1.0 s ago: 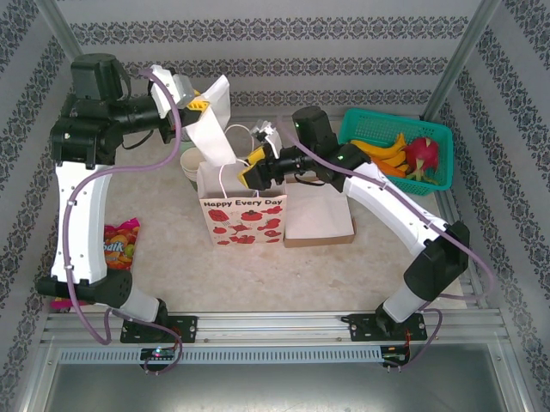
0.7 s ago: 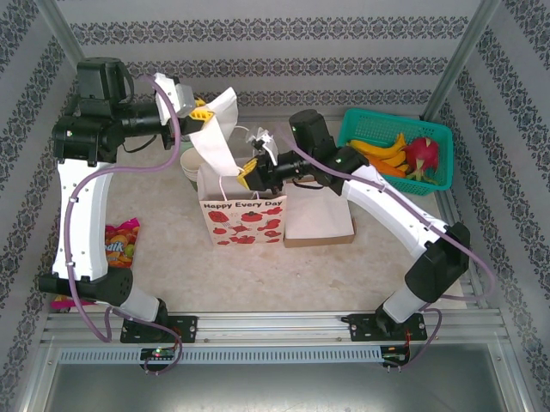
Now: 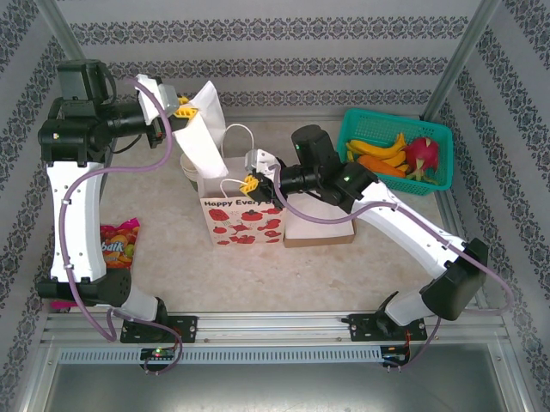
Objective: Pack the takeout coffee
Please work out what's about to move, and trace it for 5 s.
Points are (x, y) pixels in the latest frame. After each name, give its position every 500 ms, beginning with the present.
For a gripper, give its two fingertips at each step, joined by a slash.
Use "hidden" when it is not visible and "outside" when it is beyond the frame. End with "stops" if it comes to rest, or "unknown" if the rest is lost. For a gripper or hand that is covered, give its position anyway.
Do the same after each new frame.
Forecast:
white paper napkin: (203, 131) (210, 144) (212, 166) (217, 158) (220, 163) (223, 174) (230, 182) (234, 185) stops
robot's left gripper: (196, 110)/(196, 111) (204, 127)/(204, 128) (207, 153)/(207, 153) (218, 139)/(218, 140) (219, 153)/(219, 153) (221, 166)/(223, 171) (218, 166)/(223, 179) (194, 137)/(218, 166) (132, 137)/(173, 141) (106, 198)/(139, 183) (127, 220)/(157, 209)
robot's right gripper: (242, 191)/(242, 189) (243, 190)/(243, 189) (242, 190)/(242, 188) (242, 189)/(242, 188) (243, 191)/(243, 190) (243, 191)/(243, 190) (242, 193)/(243, 190) (243, 199)/(247, 178) (269, 183)/(291, 150) (362, 173)/(398, 176) (374, 203)/(405, 211)

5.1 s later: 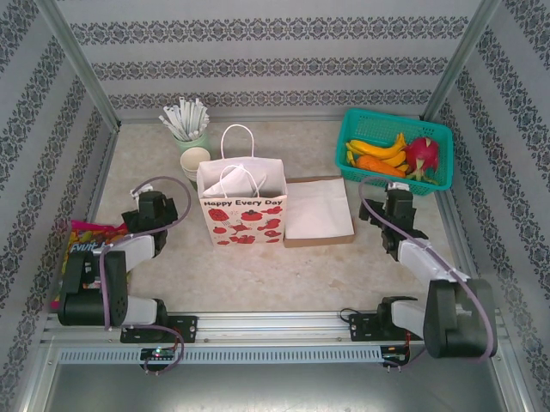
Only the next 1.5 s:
robot's left gripper: (134, 213)/(163, 204) (151, 196)/(181, 193) (160, 200)/(189, 199) (156, 196)/(185, 194)
robot's right gripper: (369, 203)/(399, 210) (360, 187)/(389, 190) (353, 189)/(382, 188) (355, 186)/(385, 186)

